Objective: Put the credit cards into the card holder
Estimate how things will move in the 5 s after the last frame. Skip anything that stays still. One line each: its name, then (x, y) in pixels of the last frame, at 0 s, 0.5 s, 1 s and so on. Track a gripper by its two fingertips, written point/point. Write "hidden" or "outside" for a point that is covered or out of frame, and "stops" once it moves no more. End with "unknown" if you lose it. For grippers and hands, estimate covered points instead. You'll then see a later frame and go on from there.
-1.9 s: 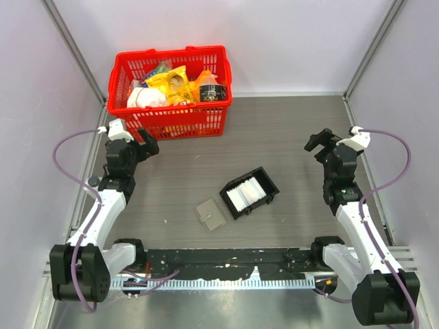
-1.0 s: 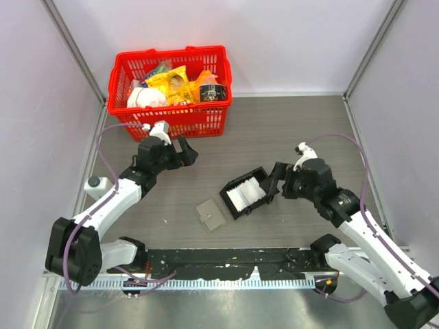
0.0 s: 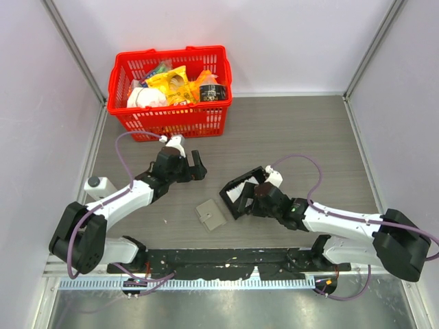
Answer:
black box of cards: (248, 192) (242, 186) (236, 180) (236, 180) (236, 180) (238, 178) (242, 176) stops
grey card holder wallet: (211, 215) (211, 215) (211, 215) (211, 215) (211, 215) (211, 215) (211, 215) (211, 215) (211, 215) (217, 218) (222, 217)
robot's left gripper: (186, 172)/(206, 170) (185, 172)/(205, 169) (194, 175)/(211, 174) (197, 183)/(211, 183) (202, 189)/(210, 189) (207, 187)/(213, 186) (208, 181)/(216, 180) (192, 184)/(205, 182) (195, 205)/(205, 204) (205, 209)/(210, 209) (209, 215)/(209, 215)
robot's right gripper: (235, 204)/(255, 207) (231, 194)/(251, 199) (226, 184)/(245, 191) (228, 181)/(248, 187) (233, 178)/(254, 183) (235, 179)/(256, 184) (237, 180)/(257, 186) (230, 205)/(246, 207) (216, 223)/(229, 229) (224, 218)/(236, 223) (230, 222)/(244, 228)

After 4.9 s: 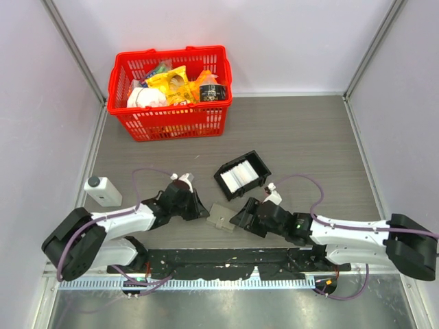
robot's left gripper: (209, 214)/(209, 214) (207, 219)/(209, 218) (198, 215)/(211, 211) (207, 210)/(216, 208) (194, 210)/(214, 207) (205, 202)/(220, 203) (214, 218)/(222, 219) (219, 219)/(221, 219) (215, 219)/(217, 219) stops
robot's right gripper: (231, 221)/(244, 227) (226, 218)/(235, 222) (233, 210)/(245, 213) (228, 213)/(233, 214) (230, 213)/(230, 213) (231, 222)/(231, 222) (231, 220)/(231, 220) (235, 217)/(236, 216) (230, 217)/(235, 214) (224, 226)/(230, 223) (218, 227)/(223, 225)

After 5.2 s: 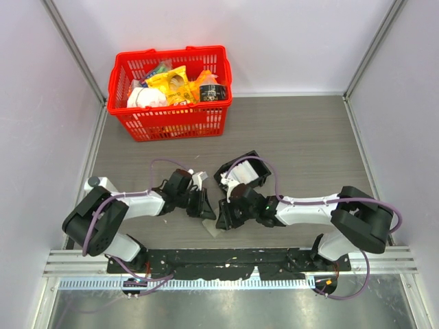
grey card holder wallet: (219, 221) (218, 221) (215, 219) (211, 213) stops
robot's left gripper: (215, 217)/(216, 217) (212, 216)/(214, 216) (211, 215)/(212, 214) (202, 209)/(207, 208) (199, 212)/(205, 210) (199, 212)/(205, 210) (198, 212)/(204, 210) (192, 203)/(209, 199) (203, 193)/(218, 189) (212, 189)/(223, 186) (215, 188)/(225, 185)
robot's right gripper: (216, 227)/(221, 224) (219, 226)/(219, 226) (224, 236)/(226, 234) (231, 240)/(235, 237) (212, 207)/(216, 205) (218, 216)/(221, 215) (226, 223)/(227, 222) (225, 203)/(233, 200) (235, 168)/(248, 166) (243, 168)/(258, 166) (240, 170)/(256, 168)

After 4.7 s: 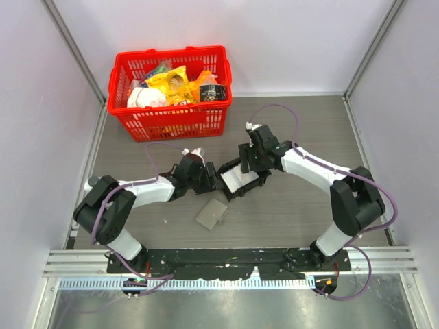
black credit card: hidden hidden hidden hidden hidden hidden hidden (257, 169) (258, 166) (259, 186) (259, 206)
robot's left gripper: (214, 189)/(224, 186) (216, 188)/(225, 185) (217, 187)/(227, 184) (218, 186)/(227, 183) (218, 187)/(228, 184) (218, 187)/(228, 184) (218, 187)/(228, 184) (218, 187)/(228, 184) (217, 187)/(228, 183) (211, 182)/(225, 178) (201, 184)/(217, 180)
robot's right gripper: (242, 170)/(257, 167) (240, 169)/(255, 167) (237, 169)/(254, 167) (240, 168)/(252, 167) (245, 167)/(252, 166) (248, 166)/(252, 166) (251, 166)/(253, 166) (254, 167)/(255, 167) (256, 162)/(256, 162) (263, 162)/(263, 162) (258, 211)/(258, 211)

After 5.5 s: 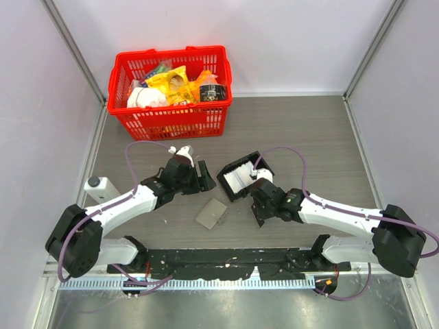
black credit card: (258, 215) (256, 215) (222, 211) (220, 212) (231, 217) (233, 216) (229, 216) (225, 215) (220, 215) (217, 217) (213, 219)
robot's left gripper: (200, 187)/(215, 184) (200, 189)/(214, 186) (195, 209)/(196, 208) (195, 210)/(198, 209) (201, 210)/(205, 209) (202, 212)/(206, 211) (204, 215)/(210, 214) (201, 213)/(213, 211) (199, 207)/(213, 204) (198, 207)/(213, 203) (199, 205)/(211, 201)
robot's right gripper: (256, 212)/(258, 212) (255, 213)/(255, 213) (222, 209)/(222, 209) (221, 211)/(221, 211) (231, 215)/(231, 215) (235, 215)/(235, 215) (232, 215)/(232, 215) (224, 213)/(224, 213) (218, 213)/(218, 213) (215, 215)/(215, 215) (210, 216)/(210, 216)

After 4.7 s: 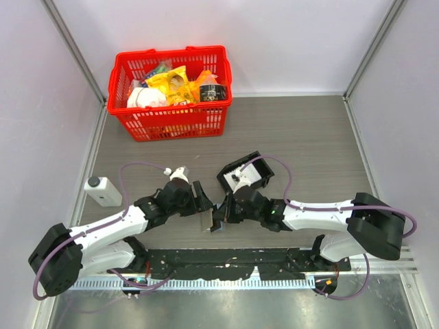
grey card holder wallet: (211, 217) (204, 219) (201, 220) (200, 220) (197, 220) (194, 220) (193, 220) (196, 222) (211, 219) (210, 219) (207, 221)
black credit card: (216, 218) (211, 219) (209, 219) (208, 220) (205, 220) (203, 220) (202, 217) (212, 216) (226, 217) (221, 214) (212, 217)
robot's left gripper: (198, 207)/(212, 204) (199, 204)/(209, 201) (195, 209)/(202, 207) (192, 215)/(204, 211) (191, 216)/(202, 213) (193, 215)/(196, 214) (190, 213)/(190, 213) (189, 213)/(189, 213) (206, 209)/(206, 209) (195, 212)/(195, 212) (186, 218)/(189, 217)
robot's right gripper: (214, 216)/(214, 216) (209, 216)/(209, 216) (208, 217)/(208, 217) (206, 217)/(206, 217) (204, 219)/(204, 219) (203, 219)/(203, 219) (202, 217)/(202, 217) (214, 214)/(214, 214) (227, 214)/(227, 214) (222, 210)/(222, 210) (212, 215)/(212, 215)

